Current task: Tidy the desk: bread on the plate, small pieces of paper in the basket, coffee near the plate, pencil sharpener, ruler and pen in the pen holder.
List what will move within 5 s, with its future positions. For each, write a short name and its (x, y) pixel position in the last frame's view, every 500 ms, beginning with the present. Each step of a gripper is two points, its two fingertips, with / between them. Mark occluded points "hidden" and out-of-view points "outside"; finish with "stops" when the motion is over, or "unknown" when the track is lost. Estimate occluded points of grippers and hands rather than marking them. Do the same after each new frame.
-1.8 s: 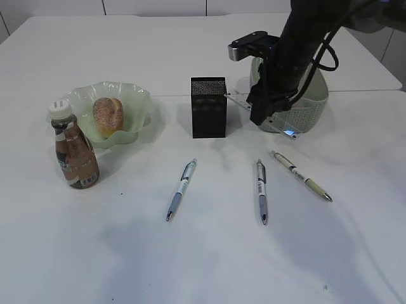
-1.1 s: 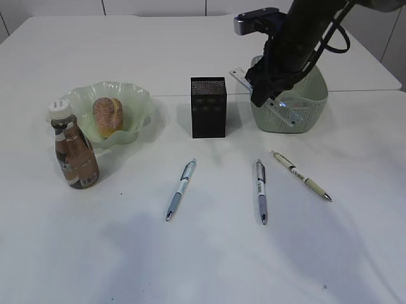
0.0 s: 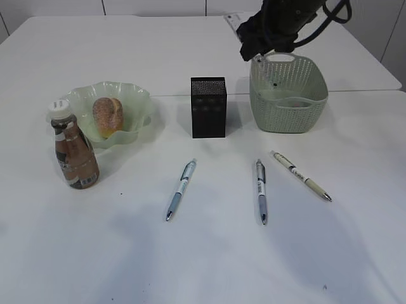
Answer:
clear plastic ruler: (254, 49) (249, 25) (237, 18) (223, 18) (215, 22) (206, 32) (206, 43) (206, 48) (206, 56) (205, 65) (205, 65)
robot's right gripper: (245, 54)/(258, 49) (241, 20)/(254, 16) (220, 23)/(234, 18) (216, 22)/(230, 17) (209, 22)/(224, 17) (199, 35)/(214, 31) (198, 51)/(213, 47) (199, 53)/(213, 49) (199, 60)/(212, 56) (199, 69)/(212, 65) (199, 69)/(212, 65)

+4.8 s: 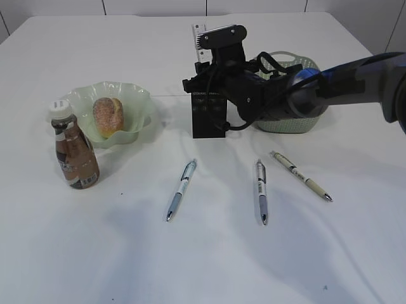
clear plastic ruler: (205, 65) (205, 65) (204, 69) (205, 98) stops
robot's right gripper: (199, 69)/(212, 65) (199, 70)/(212, 66) (198, 73)/(213, 69) (196, 75)/(214, 70) (195, 57)/(214, 52) (191, 49)/(212, 43) (212, 92)/(232, 83) (233, 122)/(255, 116) (256, 98)/(280, 90) (286, 101)/(312, 90) (311, 154)/(335, 142)

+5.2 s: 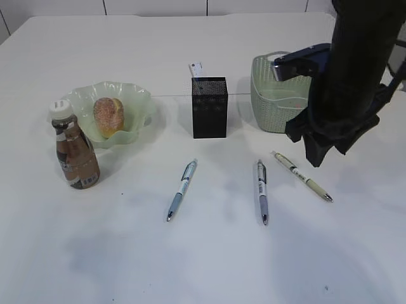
robot's right gripper: (315, 160)/(339, 149) (285, 142)/(304, 132) (300, 156)/(316, 149) (299, 167)/(313, 160) (295, 175)/(308, 168) (292, 179)/(305, 172) (292, 178)/(305, 171) (292, 182)/(305, 175) stops

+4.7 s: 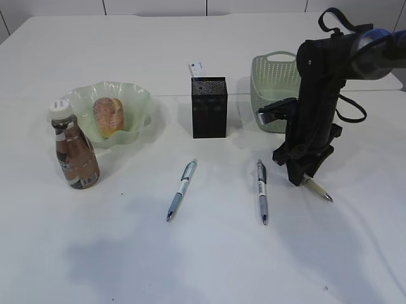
robot's right gripper: (295, 183)/(308, 175) (294, 182)/(307, 175) (291, 179)/(305, 172) (294, 182)/(308, 175) (294, 181)/(307, 175) (292, 180)/(306, 174) (290, 177)/(304, 171) (290, 176)/(304, 170) (289, 176)/(304, 170) (290, 176)/(304, 171) (294, 182)/(309, 176)

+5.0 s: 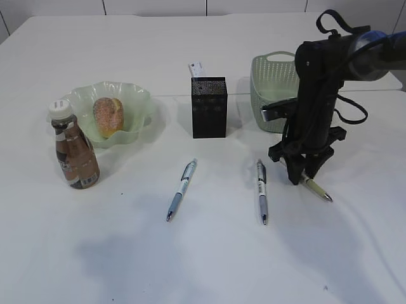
beige pen: (302, 176) (301, 177) (295, 157) (289, 137) (284, 117) (259, 83) (236, 47) (233, 32) (212, 36) (204, 52) (202, 60)
robot's right gripper: (294, 182)/(309, 176) (298, 181)/(303, 179) (288, 174)/(293, 173) (286, 147)/(292, 146) (280, 120)/(285, 119) (256, 90)/(261, 89) (234, 55)/(239, 54) (228, 42)/(233, 40) (208, 47)/(213, 46) (199, 57)/(203, 55) (199, 67)/(204, 64)

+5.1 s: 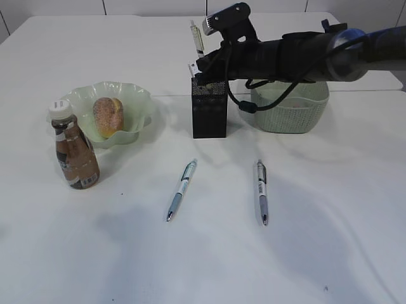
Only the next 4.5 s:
beige pen: (202, 61) (206, 101) stops
robot's right gripper: (199, 67)/(204, 64) (196, 75)/(209, 68) (206, 39)/(222, 35) (225, 23)/(242, 26) (200, 70)/(216, 75) (236, 160)/(254, 161) (255, 157)/(275, 158) (261, 169)/(282, 169) (244, 181)/(264, 181) (250, 174)/(270, 173)

